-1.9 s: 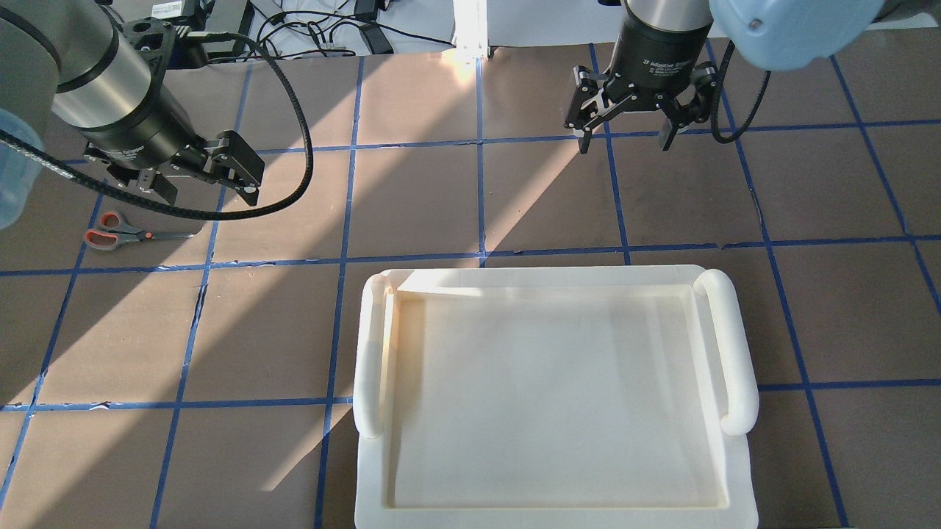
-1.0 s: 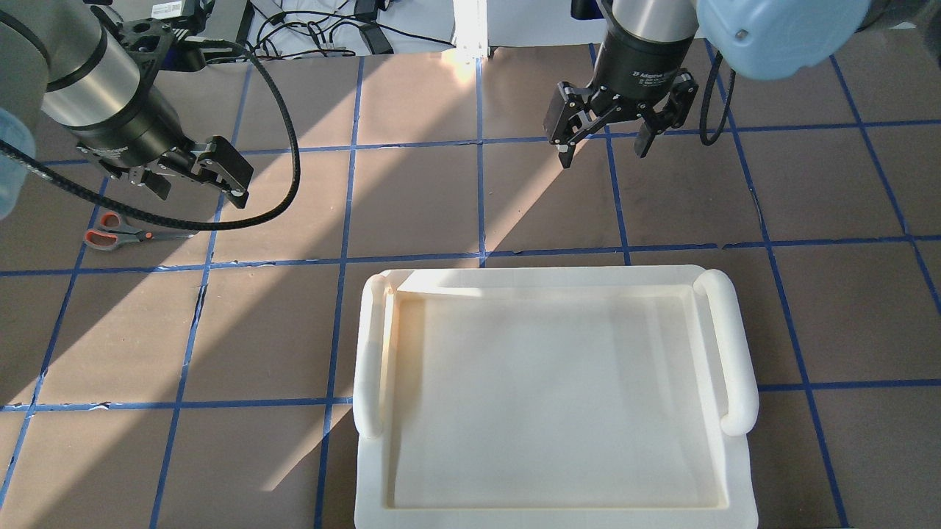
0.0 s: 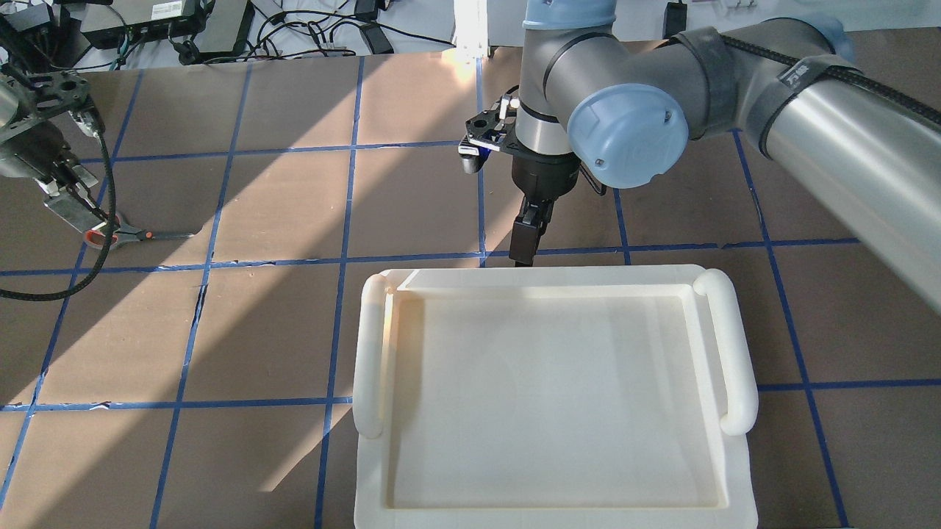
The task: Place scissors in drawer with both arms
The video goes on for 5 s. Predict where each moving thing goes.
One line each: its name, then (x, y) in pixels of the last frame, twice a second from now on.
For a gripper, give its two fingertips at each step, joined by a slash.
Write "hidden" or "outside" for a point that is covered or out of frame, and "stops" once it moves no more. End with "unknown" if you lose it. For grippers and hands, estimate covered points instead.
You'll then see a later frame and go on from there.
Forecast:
orange-handled scissors: (129, 232) (129, 232) (129, 232) (129, 232) (129, 232) (129, 232) (129, 232) (128, 231) (135, 213) (143, 189) (156, 168)
robot's left gripper: (95, 188)/(117, 230) (95, 189)/(97, 236) (109, 195)/(100, 241) (128, 206)/(114, 250) (139, 212)/(125, 253) (145, 216)/(131, 256) (146, 224)/(136, 253) (141, 226)/(135, 243) (141, 214)/(135, 231) (152, 183)/(145, 201) (171, 160)/(165, 179)
robot's right gripper: (525, 267)/(545, 222) (536, 262)/(541, 215) (535, 266)/(532, 219) (523, 280)/(522, 233) (523, 287)/(522, 241) (526, 297)/(525, 251) (525, 297)/(523, 251) (522, 288)/(521, 242) (521, 284)/(519, 237) (520, 276)/(518, 230) (518, 269)/(516, 223)

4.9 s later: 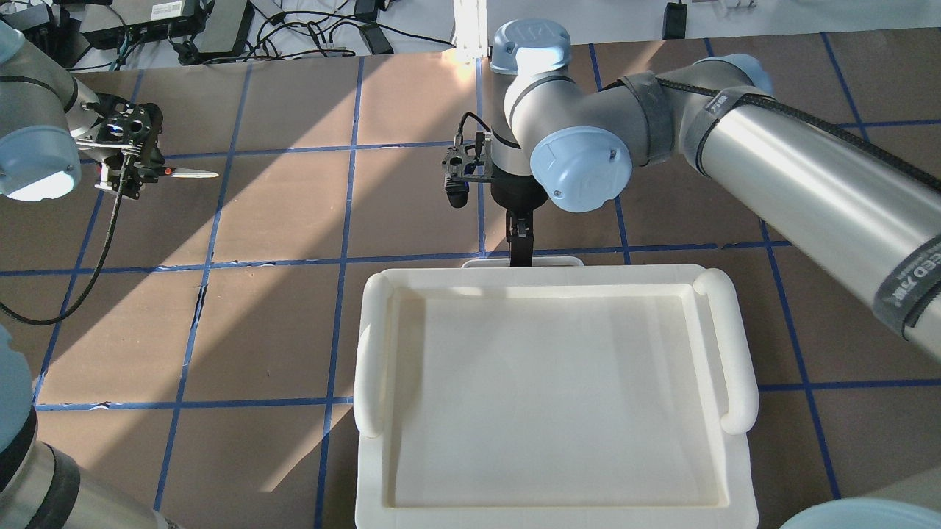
orange-handled scissors: (150, 172) (174, 156) (195, 144) (211, 141) (218, 143) (247, 150) (278, 164) (300, 175) (303, 178) (324, 185) (361, 198)
wooden drawer with white handle: (526, 314) (522, 299) (519, 286) (526, 271) (526, 260) (522, 248) (521, 245) (520, 241) stops
robot's left gripper: (164, 165)/(157, 184) (192, 144)/(187, 165) (213, 136)/(208, 157) (229, 133)/(225, 154) (235, 136)/(230, 158) (263, 143)/(260, 164) (306, 158)/(304, 179) (314, 171)/(311, 192) (320, 176)/(317, 197) (337, 182)/(334, 204) (383, 197)/(382, 219)
robot's right gripper: (518, 271)/(516, 226) (513, 255)/(511, 211) (510, 242)/(509, 199) (519, 226)/(517, 183) (522, 209)/(521, 167) (518, 200)/(517, 159) (515, 195)/(514, 154) (513, 192)/(513, 151) (511, 188)/(512, 146) (524, 182)/(527, 139) (576, 163)/(586, 120)

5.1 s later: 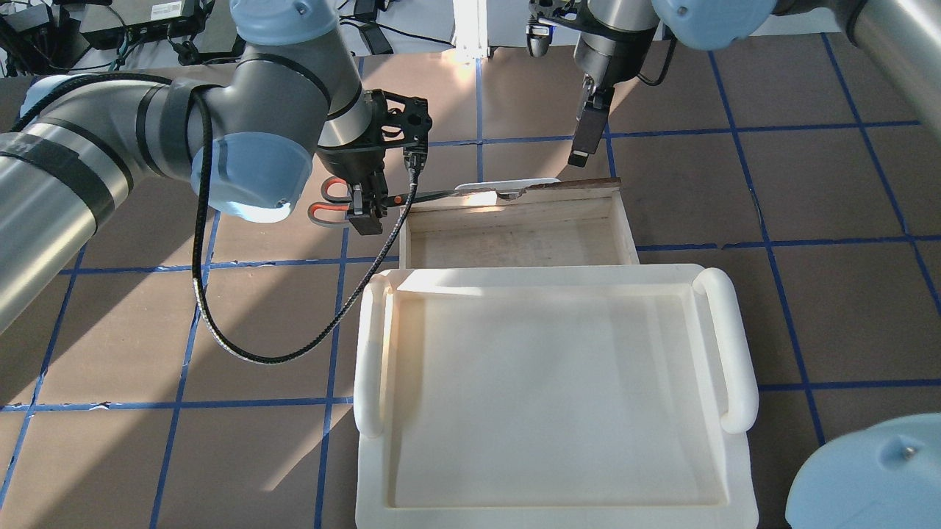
orange-handled scissors: (372, 201) (445, 238) (472, 252) (479, 257) (481, 263) stops
robot's left gripper: (401, 205)/(401, 227) (454, 234)/(456, 257) (477, 247)/(479, 269) (482, 253)/(484, 275) (482, 246)/(485, 276) (475, 219)/(488, 266) (429, 170)/(472, 213) (309, 142)/(377, 161) (231, 147)/(302, 147) (198, 151)/(270, 147) (194, 169)/(266, 163)
robot's right gripper: (591, 158)/(606, 115) (621, 135)/(670, 104) (629, 121)/(697, 106) (637, 118)/(711, 110) (637, 121)/(711, 112) (636, 122)/(711, 113) (635, 122)/(709, 113) stops

